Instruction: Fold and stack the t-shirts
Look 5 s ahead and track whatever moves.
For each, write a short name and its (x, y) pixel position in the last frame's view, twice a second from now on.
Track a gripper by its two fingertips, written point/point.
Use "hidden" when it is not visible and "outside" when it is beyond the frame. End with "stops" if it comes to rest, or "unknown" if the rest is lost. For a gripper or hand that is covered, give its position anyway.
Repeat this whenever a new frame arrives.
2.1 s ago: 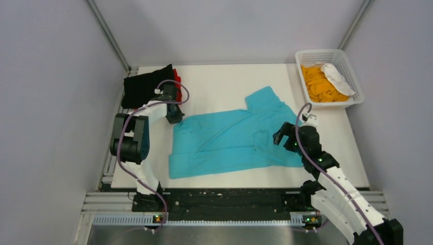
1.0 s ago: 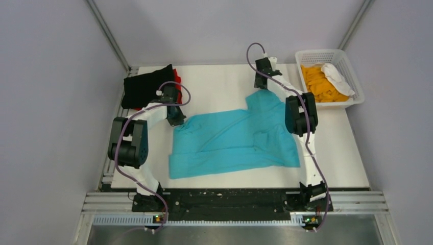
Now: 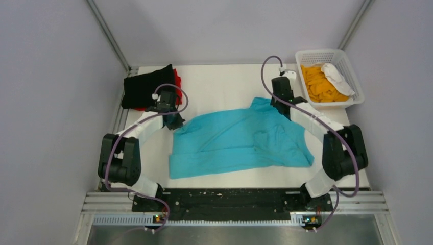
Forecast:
turquoise t-shirt: (242, 139) (240, 147) (240, 149) (240, 149) (239, 149) (237, 150) (235, 151) (235, 152) (235, 152) (235, 151) (238, 149)
robot's left gripper: (181, 126)/(181, 126) (180, 134)/(180, 134) (178, 143)/(178, 143) (168, 151)/(178, 143) (181, 140)/(196, 130) (184, 148)/(200, 139) (177, 149)/(193, 139) stops
robot's right gripper: (277, 100)/(277, 100) (285, 119)/(285, 119) (287, 140)/(287, 140) (290, 143)/(300, 147) (270, 129)/(287, 133) (252, 143)/(267, 142) (254, 151)/(272, 149) (283, 136)/(299, 145) (276, 146)/(288, 153) (281, 144)/(283, 145) (287, 130)/(288, 130)

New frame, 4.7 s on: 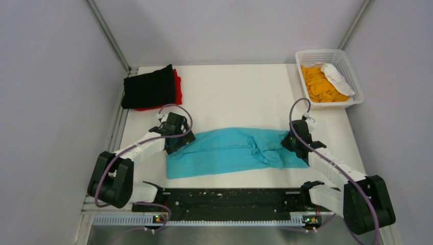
turquoise t-shirt: (235, 151) (239, 148) (239, 148) (239, 148) (239, 148) (239, 148) (239, 148) (239, 148) (239, 149) (238, 137) (233, 125)
robot's left gripper: (176, 149)/(192, 140) (175, 149)/(191, 140) (175, 149)/(191, 140) (175, 149)/(191, 140) (176, 149)/(192, 140) (176, 149)/(192, 140) (176, 149)/(192, 140) (176, 149)/(192, 140) (174, 150)/(190, 141) (179, 154)/(195, 144) (203, 163)/(220, 157)
robot's right gripper: (283, 141)/(284, 141) (286, 122)/(287, 123) (285, 115)/(299, 121) (283, 142)/(291, 146) (284, 152)/(289, 154) (287, 153)/(287, 153) (290, 155)/(291, 156) (287, 158)/(294, 163) (272, 131)/(287, 140) (259, 110)/(273, 119) (228, 73)/(239, 77)

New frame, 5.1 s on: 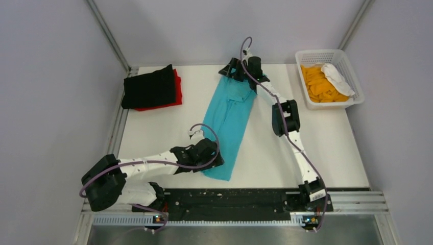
turquoise t-shirt: (231, 122) (227, 122) (227, 122) (227, 122) (226, 124) (225, 127) (225, 129) (225, 129) (228, 117) (228, 113) (228, 112)
robot's left gripper: (205, 167)/(223, 162) (208, 169)/(226, 167) (185, 171)/(203, 168) (192, 168)/(201, 166) (195, 168)/(195, 168) (194, 171)/(194, 171) (191, 173)/(191, 173) (195, 170)/(195, 170) (203, 137)/(203, 137) (206, 117)/(206, 117) (209, 114)/(209, 114)
robot's right gripper: (217, 74)/(227, 77) (212, 79)/(224, 78) (227, 97)/(243, 91) (225, 164)/(238, 154) (223, 182)/(229, 171) (226, 187)/(230, 177) (228, 184)/(230, 180) (225, 181)/(226, 180) (232, 147)/(232, 147) (238, 129)/(239, 129) (242, 124)/(242, 124)

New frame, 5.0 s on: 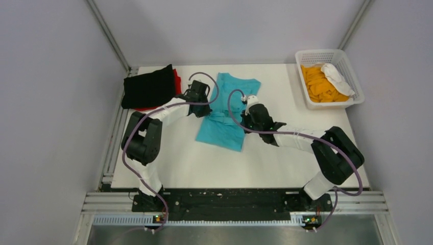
turquoise t-shirt: (228, 112) (228, 112) (228, 112) (229, 111) (229, 112) (227, 134) (225, 145) (226, 143) (229, 140) stops
robot's left gripper: (209, 114)/(209, 114) (193, 110)/(209, 103) (188, 142)/(203, 134) (201, 140)/(202, 139) (202, 139)/(202, 139) (186, 151)/(186, 151) (178, 152)/(178, 152) (195, 124)/(195, 124) (215, 110)/(215, 110) (212, 110)/(227, 103) (209, 117)/(224, 118)
robot's right gripper: (242, 123)/(242, 123) (237, 110)/(253, 107) (230, 143)/(243, 133) (229, 152)/(237, 140) (233, 150)/(234, 148) (216, 177)/(216, 176) (207, 184)/(207, 184) (234, 149)/(235, 149) (252, 137)/(252, 137) (257, 139)/(270, 139) (260, 139)/(277, 140)

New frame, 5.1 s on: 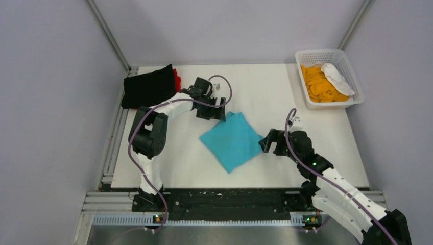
turquoise t-shirt: (232, 141) (232, 141) (231, 139) (217, 129) (195, 109) (174, 90) (165, 76) (157, 75) (151, 83) (147, 85) (147, 85)
robot's left gripper: (210, 119)/(225, 120) (216, 125)/(227, 127) (227, 131)/(227, 131) (200, 116)/(201, 116) (176, 91)/(177, 91) (166, 76)/(167, 76) (161, 58)/(162, 58) (148, 61)/(149, 61) (141, 74)/(142, 74) (134, 76)/(151, 71) (152, 87)/(169, 80)
robot's right gripper: (260, 141)/(277, 142) (259, 142)/(275, 143) (259, 142)/(276, 142) (263, 140)/(281, 141) (266, 139)/(284, 140) (267, 139)/(286, 140) (268, 139)/(286, 140) (268, 139)/(287, 140) stops

